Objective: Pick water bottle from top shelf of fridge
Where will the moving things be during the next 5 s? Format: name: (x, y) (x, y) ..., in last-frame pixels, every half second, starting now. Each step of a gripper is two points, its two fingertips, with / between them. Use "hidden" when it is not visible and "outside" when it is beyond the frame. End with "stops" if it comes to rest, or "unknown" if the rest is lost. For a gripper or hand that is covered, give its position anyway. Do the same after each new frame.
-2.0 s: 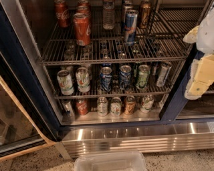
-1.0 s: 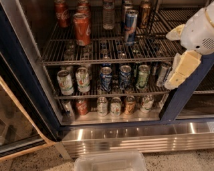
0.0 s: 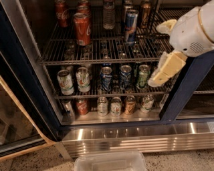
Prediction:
robot gripper with yellow fingers: (149, 84)/(157, 29) (139, 79)/(152, 23) (129, 74)/(146, 18) (119, 74)/(139, 17) (99, 74)/(127, 17) (86, 68)/(115, 12) (86, 68)/(115, 11) (87, 61)/(121, 12) (94, 50)/(137, 16) (88, 51)/(129, 18) (84, 50)/(126, 19)

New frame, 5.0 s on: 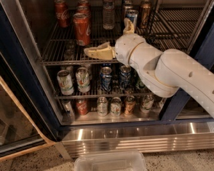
robot gripper with yellow fingers: (84, 50)/(126, 19) (76, 50)/(118, 20) (68, 51)/(110, 21) (69, 45)/(114, 17) (70, 38)/(117, 12) (68, 35)/(117, 7) (67, 32)/(117, 6) (65, 24)/(120, 6) (62, 16)/(120, 2) (61, 16)/(118, 4) (63, 16)/(115, 6)

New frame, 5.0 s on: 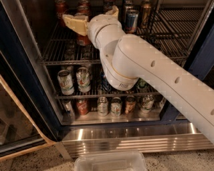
robot gripper with yellow fingers: (63, 16)/(115, 6) (75, 14)/(105, 10) (81, 14)/(103, 12) (84, 15)/(106, 14) (87, 16)/(109, 15) (88, 15)/(112, 15) (88, 15)/(115, 14) (89, 14)/(114, 14) (91, 14)/(112, 13) (92, 13)/(112, 13) (94, 12)/(114, 12)

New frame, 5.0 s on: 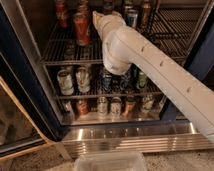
robot gripper with yellow fingers: (94, 12)/(114, 12) (94, 13)/(115, 12) (92, 13)/(114, 12) (90, 6)/(117, 7) (96, 2)/(121, 2) (101, 0)/(124, 0) (102, 0)/(124, 0) (102, 0)/(124, 0) (102, 0)/(123, 0) (98, 0)/(119, 0) (94, 0)/(116, 0)

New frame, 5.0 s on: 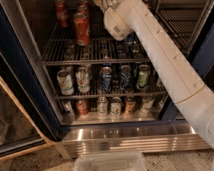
robot gripper with yellow fingers: (94, 0)/(116, 0) (92, 0)/(115, 0) (92, 0)/(114, 0) (92, 0)/(114, 0) (92, 0)/(114, 0) (92, 0)/(113, 0) (92, 0)/(113, 0) (92, 0)/(113, 0) stops

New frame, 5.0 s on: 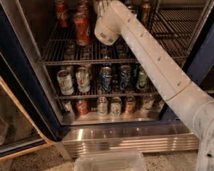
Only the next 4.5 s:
robot gripper with yellow fingers: (96, 0)/(111, 0) (92, 0)/(115, 0) (88, 0)/(119, 0) (88, 0)/(120, 0) (88, 0)/(119, 0) (93, 0)/(115, 0) (100, 0)/(111, 0) (101, 0)/(111, 0) (102, 0)/(110, 0) (97, 0)/(106, 0)

